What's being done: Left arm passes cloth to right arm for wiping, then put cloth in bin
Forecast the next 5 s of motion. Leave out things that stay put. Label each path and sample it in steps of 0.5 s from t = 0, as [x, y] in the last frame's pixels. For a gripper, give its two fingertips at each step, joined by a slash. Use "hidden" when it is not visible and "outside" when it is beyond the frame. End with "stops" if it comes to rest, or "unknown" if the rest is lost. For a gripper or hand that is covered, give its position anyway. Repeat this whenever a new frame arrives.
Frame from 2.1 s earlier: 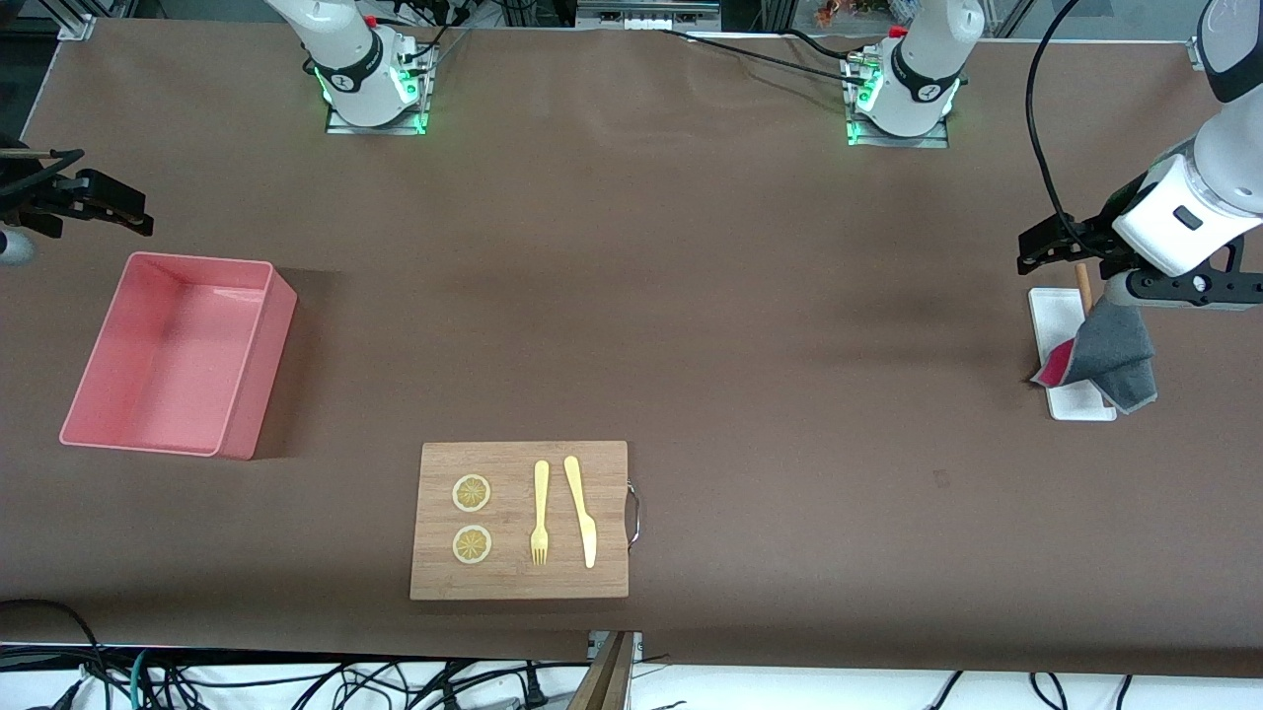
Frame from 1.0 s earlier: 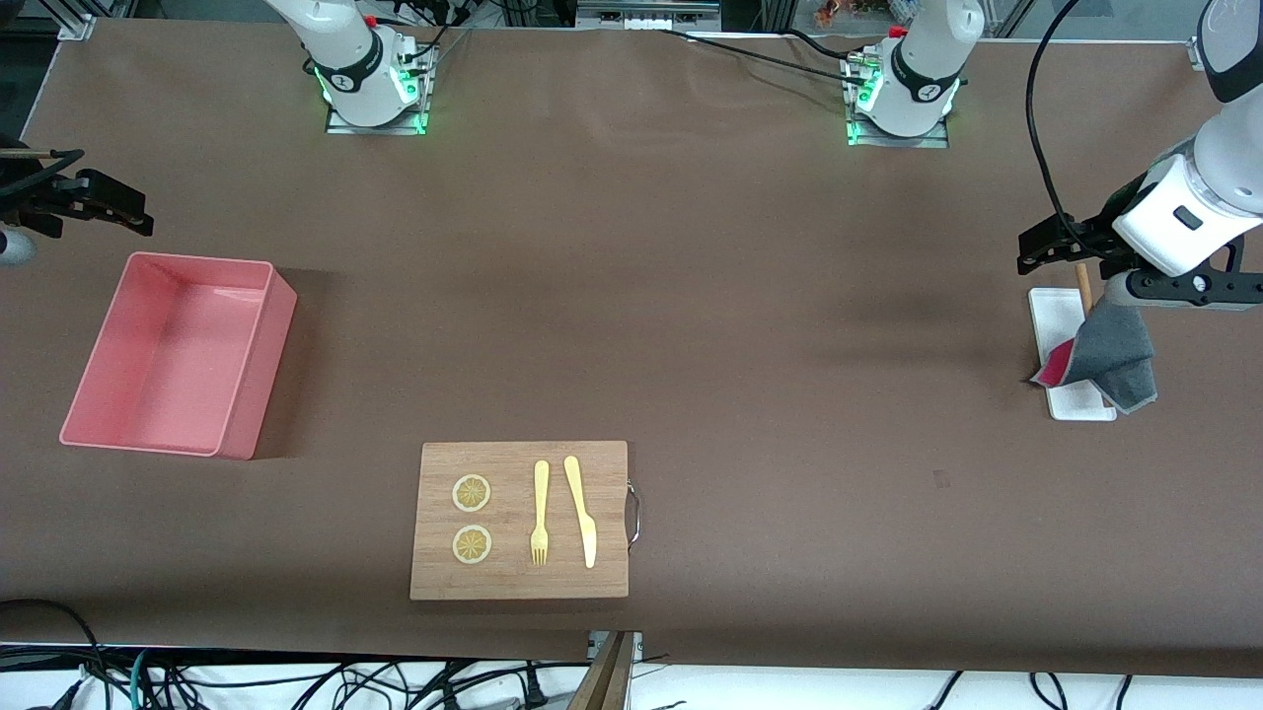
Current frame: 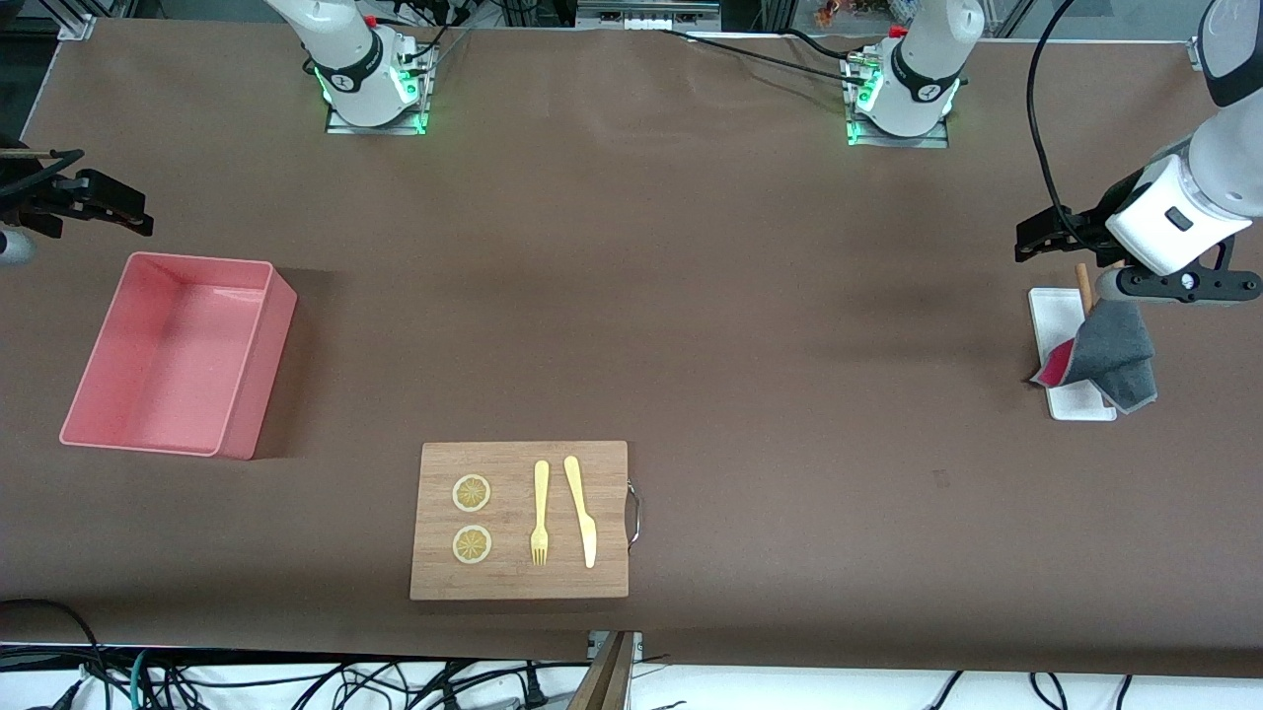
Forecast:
grey and pink cloth: [1105, 357] [1104, 353] [1102, 349] [1101, 347] [1101, 347] [1101, 347] [1101, 349] [1094, 361] [1037, 346] [926, 320] [806, 310]
robot's left gripper: [1021, 254]/[1096, 258] [1081, 286]/[1149, 308] [1116, 368]/[1177, 406] [1097, 385]/[1138, 432] [1110, 392]/[1139, 424] [1112, 397]/[1131, 418] [1123, 408]/[1124, 409] [1132, 399]/[1133, 399] [1097, 333]/[1097, 334] [975, 279]/[976, 280] [819, 211]/[820, 212]
robot's right gripper: [63, 230]/[147, 228] [63, 230]/[146, 228] [62, 231]/[145, 230] [62, 232]/[145, 231] [61, 232]/[145, 231] [61, 232]/[145, 231] [58, 237]/[142, 236] [58, 237]/[142, 236] [61, 239]/[144, 238] [90, 263]/[168, 260] [188, 280]/[250, 290]

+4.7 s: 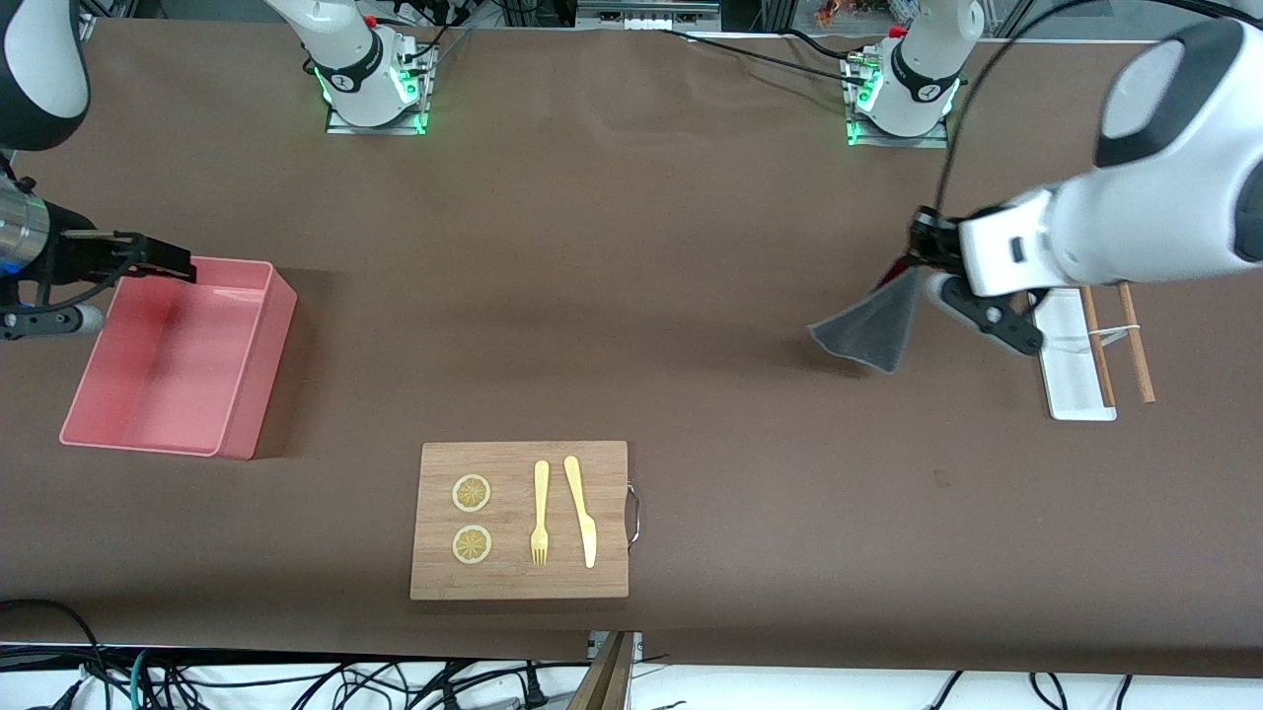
grey and pink cloth: [876, 321] [758, 303] [651, 293] [601, 293] [601, 289] [590, 283] [601, 285] [605, 286] [604, 286] [618, 318] [634, 364]
robot's left gripper: [907, 253]/[908, 254] [767, 211]/[768, 212] [637, 237]/[638, 237] [582, 229]/[583, 229] [582, 229]/[583, 229] [582, 229]/[583, 229] [582, 229]/[583, 229] [582, 229]/[583, 229] [581, 229]/[583, 229] [580, 229]/[584, 229] [570, 232]/[596, 227]
robot's right gripper: [117, 279]/[192, 276] [236, 291]/[291, 311] [390, 307]/[432, 345] [481, 324]/[513, 370] [521, 336]/[549, 383] [552, 330]/[580, 376] [583, 322]/[613, 366] [600, 328]/[620, 356] [617, 334]/[621, 339] stops

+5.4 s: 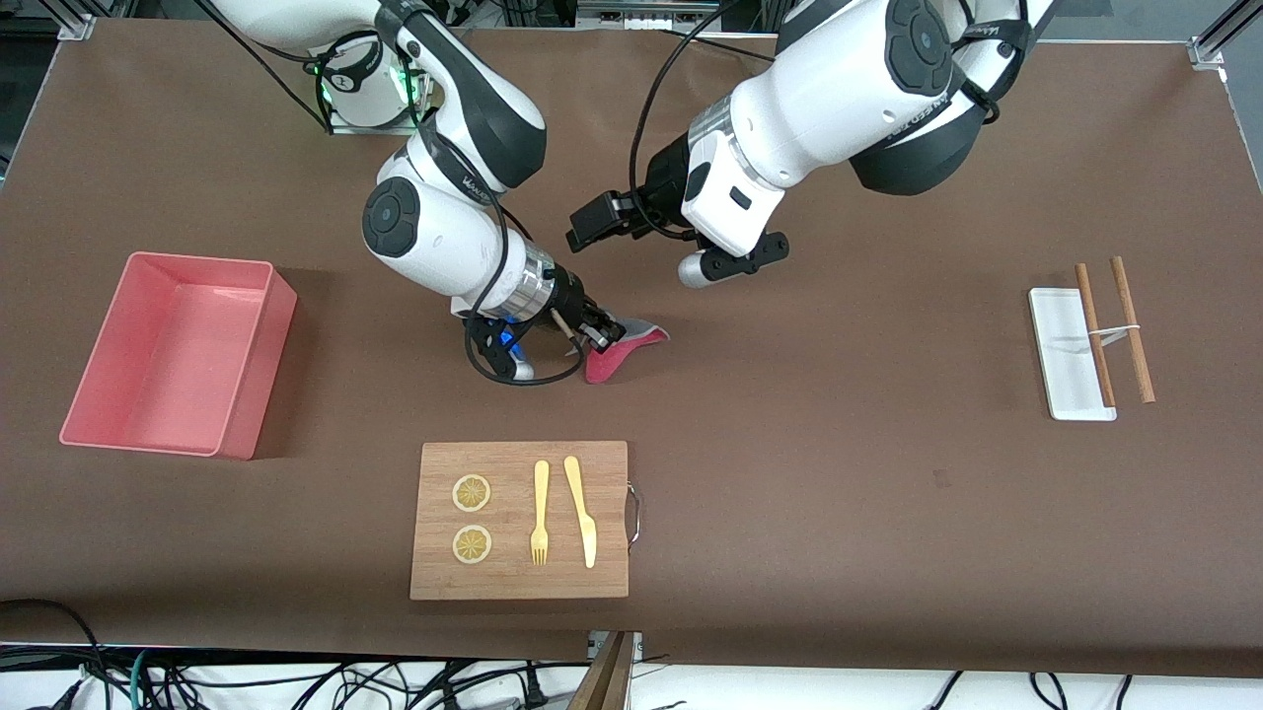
grey and pink cloth: [620, 349] [617, 340] [615, 331] [575, 332] [504, 341] [432, 350] [411, 360] [459, 365] [536, 357] [528, 352] [471, 351]
robot's left gripper: [573, 242]/[628, 230] [649, 240]/[714, 231] [771, 234]/[842, 236] [882, 245]/[957, 257] [996, 262]/[1075, 287] [1055, 258]/[1139, 282] [1016, 230]/[1097, 250] [1010, 226]/[1089, 244] [1003, 223]/[1081, 241] stops
robot's right gripper: [618, 333]/[619, 334] [619, 305]/[620, 305] [601, 282]/[602, 283] [551, 290]/[552, 291] [424, 335]/[425, 335] [332, 350]/[333, 350] [359, 347]/[360, 348] [464, 341]/[465, 341] [562, 329]/[563, 330] [538, 338]/[539, 338] [399, 343]/[400, 344]

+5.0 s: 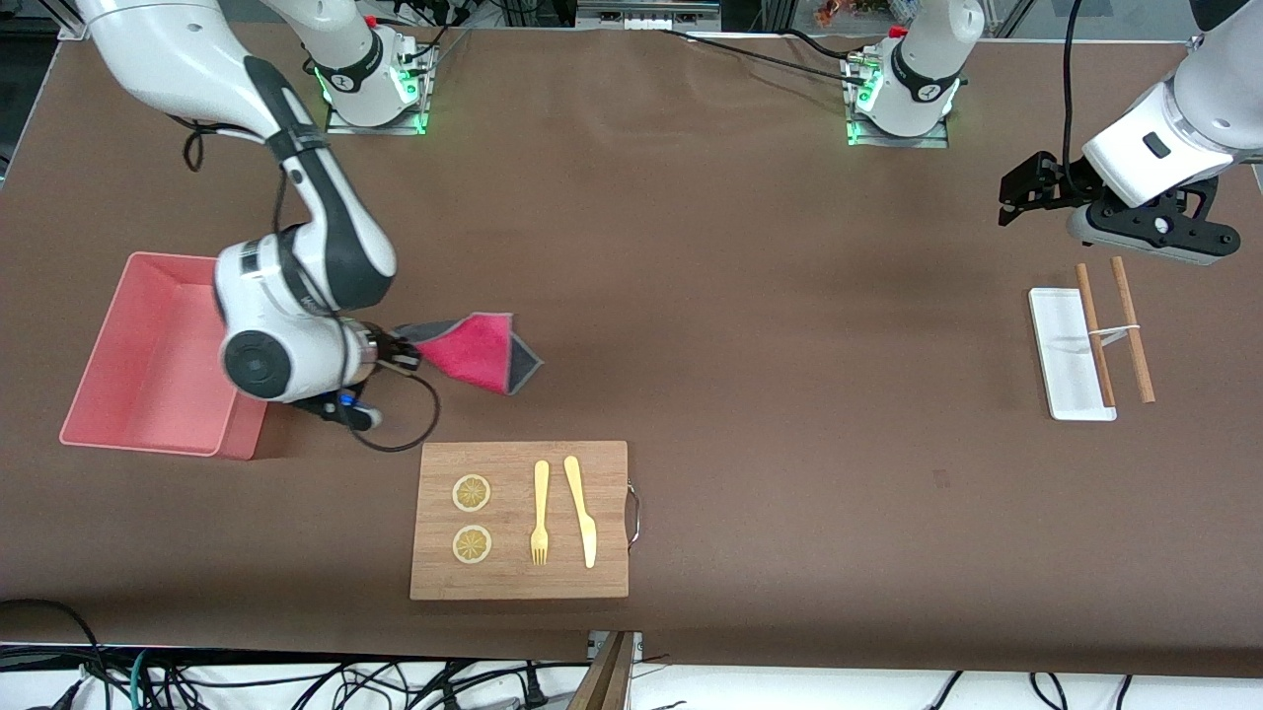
grey and pink cloth: [472, 351] [400, 349] [299, 314] [190, 284] [99, 265] [190, 324] [201, 345] stops
robot's right gripper: [401, 343]/[402, 344] [321, 345]/[322, 345] [250, 293]/[251, 293] [111, 242]/[112, 243] [36, 238]/[38, 238] [132, 309]/[133, 309] [177, 344]/[179, 344] [149, 350]/[179, 349] [85, 305]/[154, 307] [115, 277]/[192, 278] [62, 227]/[148, 229]

